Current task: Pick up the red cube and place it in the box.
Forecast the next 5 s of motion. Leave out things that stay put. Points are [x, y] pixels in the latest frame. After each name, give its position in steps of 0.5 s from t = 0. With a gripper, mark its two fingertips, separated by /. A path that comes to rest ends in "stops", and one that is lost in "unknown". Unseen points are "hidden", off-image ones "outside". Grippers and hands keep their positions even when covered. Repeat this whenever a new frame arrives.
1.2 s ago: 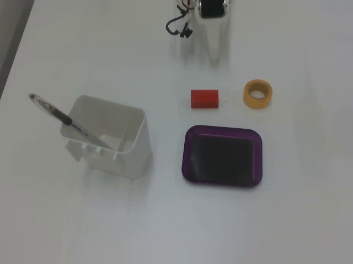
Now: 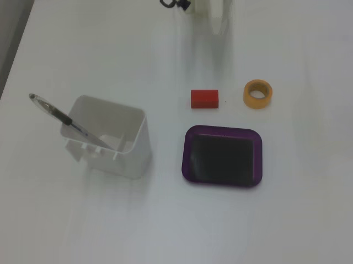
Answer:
red block: [205, 99] [205, 99] [205, 99] [205, 99] [204, 98] [214, 89] [232, 88] [220, 142] [206, 152] stops
gripper: [214, 40]/[214, 40] [213, 68]/[218, 78] [188, 91]/[189, 107] [202, 92]/[206, 108] [201, 97]/[203, 107] [207, 85]/[208, 88] [231, 96]/[232, 99] [219, 144]/[219, 148] [206, 151]/[205, 155] [210, 137]/[209, 148] [213, 55]/[212, 57]

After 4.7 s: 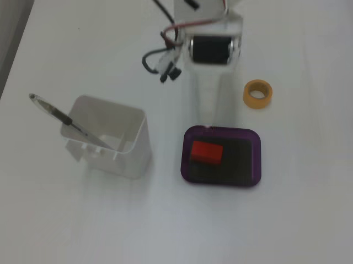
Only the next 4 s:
gripper: [211, 112]/[210, 121] [212, 20]/[212, 22] [205, 14]/[205, 22] [204, 38]/[204, 44] [204, 51]/[204, 55] [204, 52]/[204, 52] stops

